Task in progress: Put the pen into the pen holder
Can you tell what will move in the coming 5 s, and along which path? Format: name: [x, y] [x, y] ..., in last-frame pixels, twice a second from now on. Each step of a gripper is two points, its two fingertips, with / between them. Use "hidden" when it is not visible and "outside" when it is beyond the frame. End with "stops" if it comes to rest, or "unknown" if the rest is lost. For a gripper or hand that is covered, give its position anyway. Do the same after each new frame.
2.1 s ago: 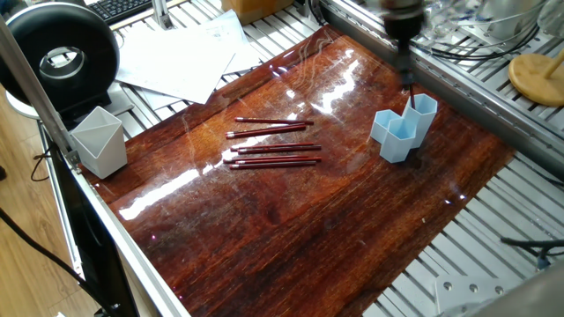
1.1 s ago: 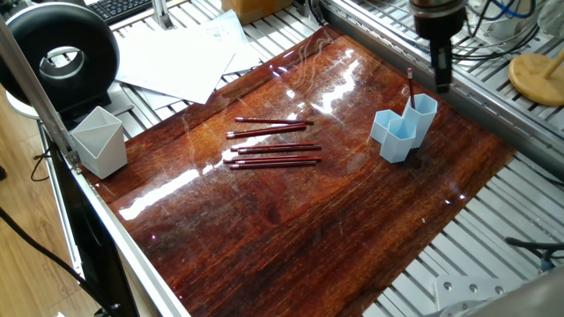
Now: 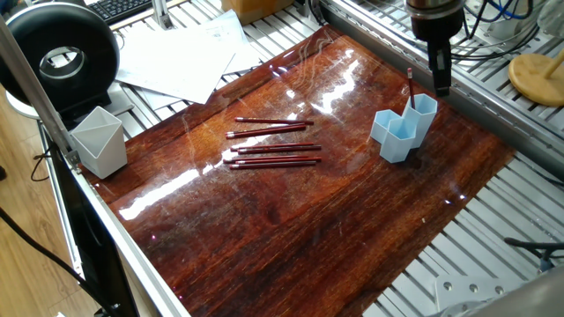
gripper: [440, 95]/[438, 79] [401, 116]/[401, 101] [351, 137]/[354, 122] [336, 140]/[339, 128] [322, 140]/[324, 127] [284, 143]/[286, 131] [263, 140]/[265, 129] [268, 143]/[270, 130] [268, 149]/[270, 136] [263, 156]/[264, 143] [259, 158]/[260, 146]

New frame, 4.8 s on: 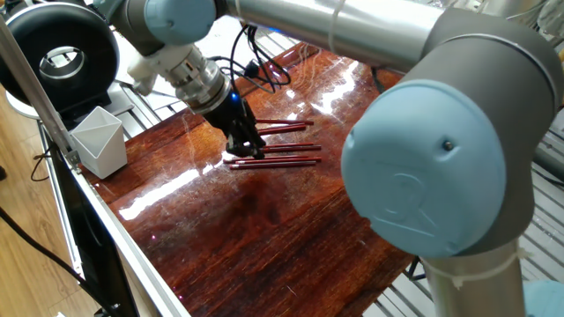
gripper: [261, 157]/[262, 145] [258, 160]/[259, 148] [255, 167]/[256, 154] [253, 171]/[254, 159] [251, 174]/[253, 162] [249, 178]/[252, 166] [250, 177]/[252, 164] [253, 172]/[254, 160] stops

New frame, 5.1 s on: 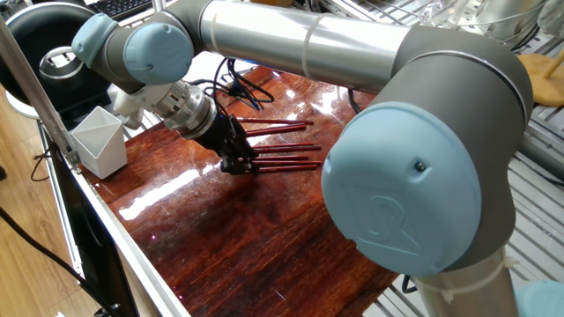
dark red pencil: [274, 169] [274, 169] [274, 169] [274, 170] [276, 163] [291, 133] [298, 126] [304, 119] [335, 90] [363, 76] [386, 77]
gripper: [256, 169]/[255, 156] [256, 173]/[255, 160] [257, 176]/[256, 163] [259, 171]/[259, 170] [257, 165]/[257, 165] [279, 125]/[279, 125] [303, 105]/[303, 104] [288, 112]/[288, 111] [323, 78]/[323, 78] [350, 68]/[350, 68] [375, 70]/[376, 70]

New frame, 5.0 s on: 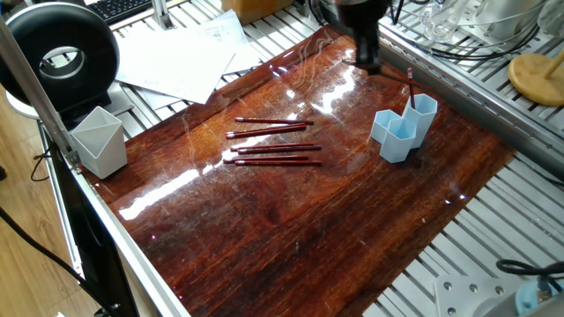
dark red pencil: [386, 77] [405, 69] [419, 63] [429, 58] [436, 57] [440, 61] [451, 64] [458, 51] [461, 40] [482, 42] [520, 35]
gripper: [373, 70]/[373, 70] [394, 63]/[394, 62] [405, 60]/[405, 59] [426, 54]/[426, 53] [428, 53]/[428, 53] [425, 55]/[425, 55] [435, 58]/[435, 58] [445, 48]/[445, 47] [456, 33]/[456, 33] [455, 33]/[455, 32] [506, 27]/[506, 27]

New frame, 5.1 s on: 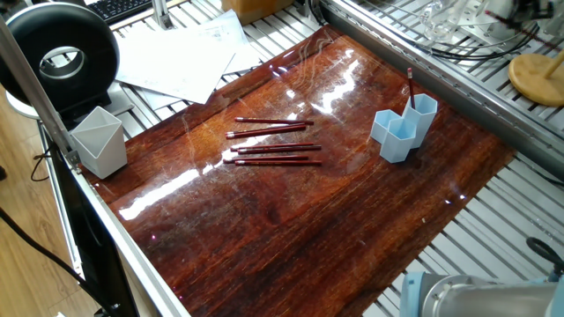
dark red pencil: [528, 33] [546, 25] [557, 26] [560, 25] [561, 25] [561, 26] [551, 35] [526, 38] [498, 37] [474, 38] [450, 46]
gripper: [514, 25]/[514, 25] [528, 21]/[528, 21] [536, 22]/[536, 22] [551, 23]/[551, 22] outside outside [545, 29]/[545, 29] [522, 31]/[522, 30] [493, 28]/[493, 28] [471, 30]/[470, 30] [448, 37]/[448, 37]

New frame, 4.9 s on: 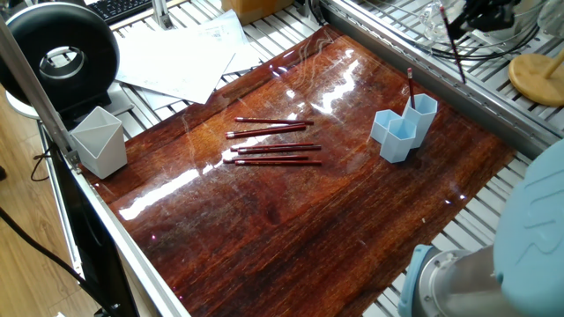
dark red pencil: [453, 44] [438, 53] [427, 59] [420, 63] [413, 64] [414, 67] [415, 70] [416, 73] [419, 76] stops
gripper: [450, 36]/[450, 36] [434, 46]/[434, 46] [424, 53]/[424, 52] [417, 55]/[417, 55] [413, 56]/[412, 56] [408, 59]/[408, 59] [411, 63]/[411, 62] [415, 65]/[415, 65] [418, 68]/[418, 67] stops

